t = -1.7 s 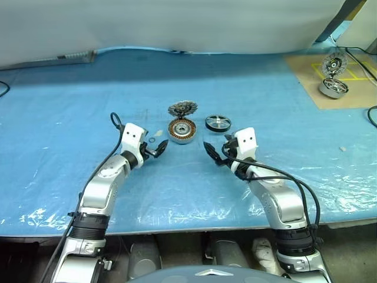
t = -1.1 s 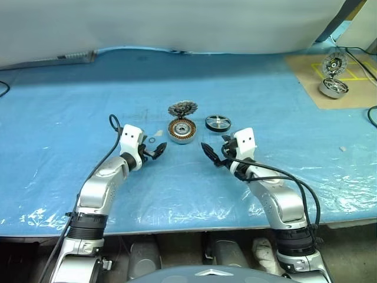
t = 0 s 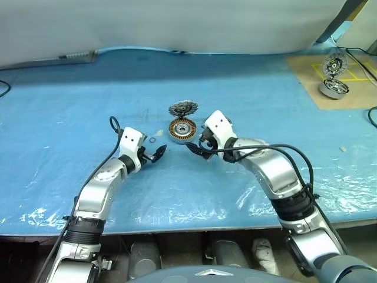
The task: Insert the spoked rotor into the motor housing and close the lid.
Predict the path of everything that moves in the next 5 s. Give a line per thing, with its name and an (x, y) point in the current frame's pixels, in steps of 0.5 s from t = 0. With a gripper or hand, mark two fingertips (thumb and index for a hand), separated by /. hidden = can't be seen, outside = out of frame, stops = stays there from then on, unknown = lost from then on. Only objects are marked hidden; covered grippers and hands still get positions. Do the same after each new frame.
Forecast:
motor housing with copper coils: (182, 131) (182, 131) (182, 131) (185, 133) (189, 139) (192, 146) (190, 146) (182, 142) (170, 136) stops
round toothed motor lid: (183, 108) (183, 108) (183, 108) (186, 111) (192, 118) (197, 124) (193, 123) (179, 117) (165, 113) stops
left gripper: (147, 136)/(167, 144) (146, 137)/(166, 146) (146, 138)/(165, 147) (145, 139)/(165, 147) (145, 139)/(165, 147) (145, 138)/(165, 147) (146, 137)/(166, 146) (146, 137)/(166, 146) (146, 137)/(166, 147) (144, 142)/(163, 152) (142, 147)/(161, 158)
right gripper: (186, 143)/(201, 126) (179, 144)/(191, 126) (172, 145)/(181, 125) (176, 145)/(181, 127) (182, 148)/(186, 132) (182, 156)/(188, 138) (185, 158)/(195, 134) (193, 156)/(208, 133) (189, 153)/(205, 139) (176, 150)/(188, 135) (163, 148)/(171, 130)
human hand: outside outside outside outside outside outside (224, 122)/(218, 112) (186, 118)/(180, 106) (173, 117)/(165, 103) outside outside

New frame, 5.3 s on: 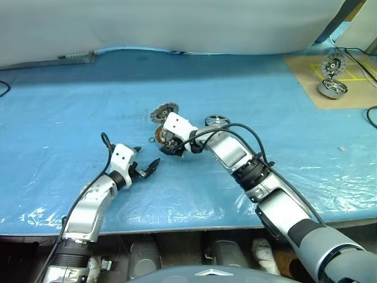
motor housing with copper coils: (168, 137) (169, 137) (176, 139) (188, 140) (197, 143) (198, 142) (198, 142) (197, 142) (185, 144) (181, 144) (181, 145)
round toothed motor lid: (164, 113) (166, 114) (176, 115) (191, 115) (202, 119) (202, 119) (202, 120) (201, 118) (188, 121) (182, 122) (182, 120)
left gripper: (141, 147)/(160, 158) (141, 145)/(160, 156) (142, 143)/(162, 153) (143, 142)/(162, 152) (144, 140)/(163, 151) (144, 139)/(163, 150) (143, 139)/(162, 150) (143, 140)/(162, 150) (143, 139)/(162, 150) (143, 139)/(162, 150) (140, 138)/(158, 149)
right gripper: (159, 149)/(167, 131) (163, 146)/(167, 131) (171, 148)/(175, 133) (181, 148)/(188, 132) (187, 144)/(199, 127) (183, 151)/(197, 134) (188, 151)/(196, 135) (189, 149)/(194, 135) (178, 153)/(183, 138) (173, 155)/(180, 138) (179, 151)/(190, 135)

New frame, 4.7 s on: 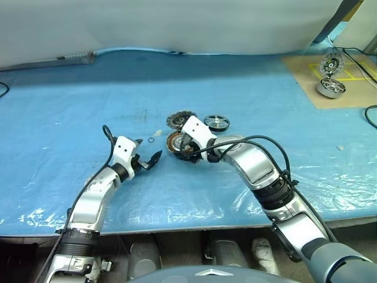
small dark ring washer: (151, 140) (151, 140) (151, 140) (149, 141) (155, 141) (176, 140) (189, 143) hidden hidden (183, 144) (183, 144)
left gripper: (143, 139)/(162, 150) (139, 137)/(156, 148) (143, 132)/(159, 143) (146, 135)/(155, 142) (153, 139)/(156, 142) (174, 137)/(177, 142) (188, 141)/(191, 145) (189, 142)/(193, 148) (188, 144)/(191, 150) (174, 150)/(177, 153) (162, 152)/(164, 154)
right gripper: (173, 153)/(182, 136) (183, 150)/(195, 134) (191, 152)/(205, 137) (194, 154)/(208, 140) (194, 155)/(209, 142) (193, 157)/(208, 144) (192, 157)/(206, 144) (193, 158)/(207, 145) (195, 154)/(206, 144) (192, 142)/(194, 139) (183, 142)/(184, 139)

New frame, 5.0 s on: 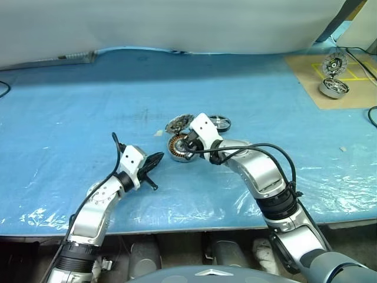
right gripper: (183, 142)/(184, 139) (182, 144)/(184, 140) (181, 146)/(183, 142) (178, 145)/(180, 142) (177, 145)/(179, 141) (178, 145)/(180, 141) (178, 144)/(180, 140) (189, 137)/(192, 133) (204, 125)/(210, 114) (209, 121)/(216, 106) (208, 119)/(214, 106)

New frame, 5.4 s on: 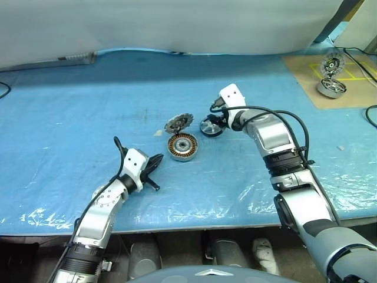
right gripper: (207, 117)/(212, 106) (200, 123)/(206, 109) (203, 122)/(209, 107) (204, 127)/(206, 114) (203, 125)/(209, 111) (206, 123)/(211, 108) (204, 121)/(210, 106) (205, 122)/(209, 109) (206, 122)/(210, 111) (208, 123)/(213, 111) (210, 127)/(214, 114)

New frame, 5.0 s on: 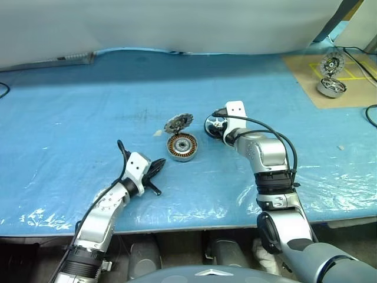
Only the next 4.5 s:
round toothed motor lid: (178, 123) (178, 123) (178, 123) (178, 123) (178, 123) (178, 123) (180, 123) (182, 124) (185, 125) (186, 127)
spoked rotor: (217, 126) (217, 127) (212, 131) (187, 143) (186, 142) (183, 143) (183, 144) (185, 144) stops
left gripper: (164, 158)/(166, 160) (163, 159)/(166, 160) (163, 158)/(166, 160) (164, 158)/(167, 159) (164, 158)/(166, 159) (164, 157)/(166, 159) (149, 142)/(151, 144) (151, 127)/(154, 130) (173, 121)/(176, 124) (190, 117)/(194, 121)
right gripper: (210, 127)/(214, 114) (214, 128)/(216, 116) (210, 134)/(218, 124) (185, 146)/(192, 137) (184, 146)/(192, 137) (182, 145)/(192, 133) (193, 147)/(200, 139) (200, 151)/(203, 148) (199, 156)/(202, 153) (198, 160)/(200, 157)

